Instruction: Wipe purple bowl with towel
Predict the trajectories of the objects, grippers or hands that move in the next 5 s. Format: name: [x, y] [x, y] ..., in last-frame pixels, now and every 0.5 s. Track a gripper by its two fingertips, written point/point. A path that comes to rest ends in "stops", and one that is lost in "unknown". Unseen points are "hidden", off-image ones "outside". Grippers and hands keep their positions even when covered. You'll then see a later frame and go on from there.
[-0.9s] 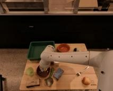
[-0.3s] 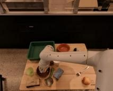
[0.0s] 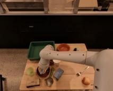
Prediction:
small grey towel: [42, 72] [41, 73] [42, 74] [45, 73] [44, 72] [40, 70] [39, 74] [43, 76] [46, 73] [43, 71] [38, 72]
robot's right gripper: [41, 73]/[40, 73] [40, 75]/[40, 74] [41, 76]/[40, 76] [45, 75]/[44, 75] [43, 72]/[43, 71] [39, 72]/[39, 72] [38, 77]/[37, 77] [43, 78]/[42, 78] [46, 74]/[45, 74] [42, 71]/[41, 71] [36, 74]/[35, 74]

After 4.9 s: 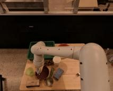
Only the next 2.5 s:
small grey towel: [38, 72] [37, 75] [42, 75] [47, 74] [45, 70] [40, 70]
robot's right gripper: [37, 73]/[36, 73] [37, 77]/[36, 77] [43, 78]/[43, 78] [46, 74]/[46, 74] [44, 71]/[43, 71] [39, 72]/[38, 72]

